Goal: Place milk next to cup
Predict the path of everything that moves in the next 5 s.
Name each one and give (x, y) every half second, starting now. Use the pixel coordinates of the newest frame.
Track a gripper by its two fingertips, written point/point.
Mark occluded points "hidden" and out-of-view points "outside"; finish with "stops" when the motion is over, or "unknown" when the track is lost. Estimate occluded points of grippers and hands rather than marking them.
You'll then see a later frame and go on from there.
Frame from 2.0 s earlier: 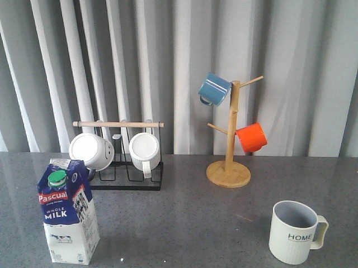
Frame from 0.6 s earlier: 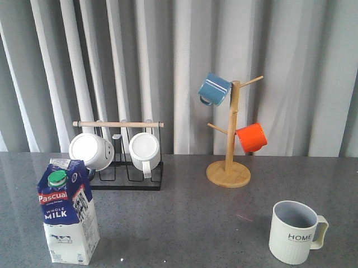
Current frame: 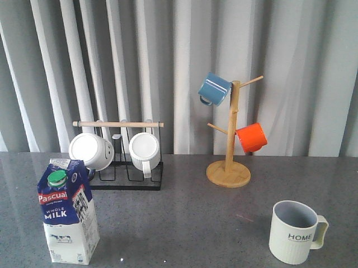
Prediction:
white HOME mug: (297, 232) (297, 232) (297, 232) (297, 232) (297, 232) (297, 232) (297, 232) (297, 232) (297, 232) (287, 233) (229, 224)
robot's right gripper: outside outside outside (354, 199)/outside (337, 217)/outside (352, 237)/outside (337, 245)/outside (328, 243)/(356, 240) (315, 232)/(340, 231) (301, 226)/(303, 226) (250, 222)/(251, 222)

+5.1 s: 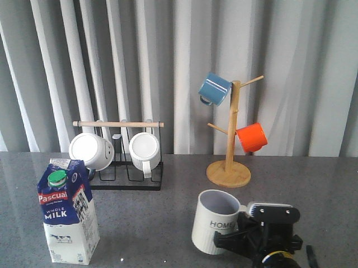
white HOME mug: (219, 222) (205, 228) stops
robot's left gripper: outside outside outside outside outside outside outside outside (1, 147)/(41, 141) (39, 172)/(74, 168) (51, 190)/(79, 186)
robot's right gripper: (240, 218)/(242, 218) (224, 225)/(225, 225) (224, 235)/(231, 235) (232, 233)/(245, 232) (292, 191)/(308, 186) outside outside stops

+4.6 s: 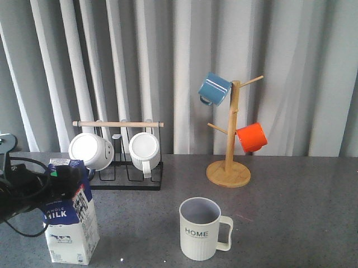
blue and white milk carton: (68, 212) (69, 211) (69, 210) (90, 191) (118, 197) (147, 211) (150, 209) (151, 211) (152, 212) (150, 212) (148, 207)
robot's left gripper: (41, 177)/(76, 172) (54, 189)/(76, 186) (57, 188)/(73, 185) (74, 169)/(91, 168) (108, 168)/(127, 166) (139, 190)/(158, 189) (144, 186)/(162, 185) (145, 192)/(164, 191) (145, 192)/(164, 191) (141, 191)/(160, 190) (135, 194)/(167, 191)

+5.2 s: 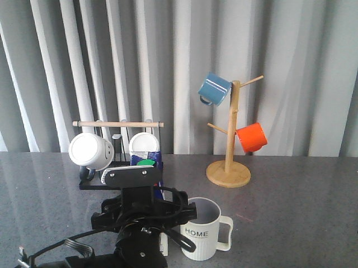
blue and white milk carton: (148, 204) (146, 208) (145, 210) stops
robot's left gripper: (131, 197)/(168, 193) (119, 172)/(157, 166) (99, 110)/(100, 110) (181, 84)/(181, 84) (136, 208)/(136, 208) outside outside stops

